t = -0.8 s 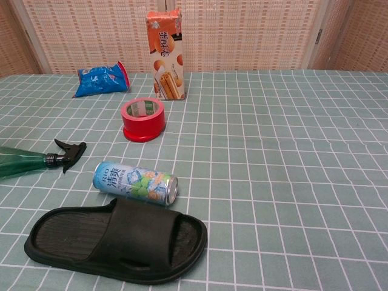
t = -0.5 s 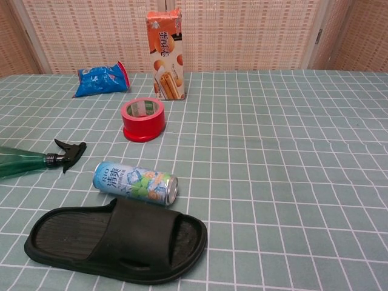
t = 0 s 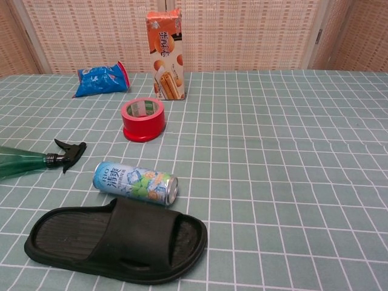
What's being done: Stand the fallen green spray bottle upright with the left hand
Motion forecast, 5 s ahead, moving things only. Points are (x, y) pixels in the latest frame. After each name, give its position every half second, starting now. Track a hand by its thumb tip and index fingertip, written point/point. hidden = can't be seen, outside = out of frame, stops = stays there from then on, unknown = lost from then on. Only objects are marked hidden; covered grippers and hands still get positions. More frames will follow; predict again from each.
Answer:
left black robot hand: outside outside outside outside (15, 134)/(26, 101) (20, 145)/(29, 115) (21, 147)/(32, 115) outside outside (1, 164)/(10, 141) (5, 170)/(15, 147)

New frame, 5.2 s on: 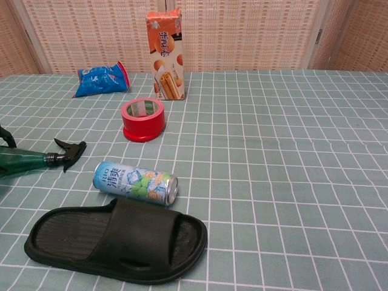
green spray bottle: (17, 160) (15, 150) (15, 88) (28, 62) (47, 62) (52, 64) (54, 71) (48, 74) stops
left black robot hand: (6, 171)/(15, 149) (8, 161)/(12, 139) (19, 88)/(11, 63) (36, 50)/(21, 32) (49, 43)/(37, 35) (52, 49)/(39, 40) (55, 60)/(42, 52) (50, 66)/(32, 54) (35, 69)/(17, 53) (4, 62)/(0, 49) outside

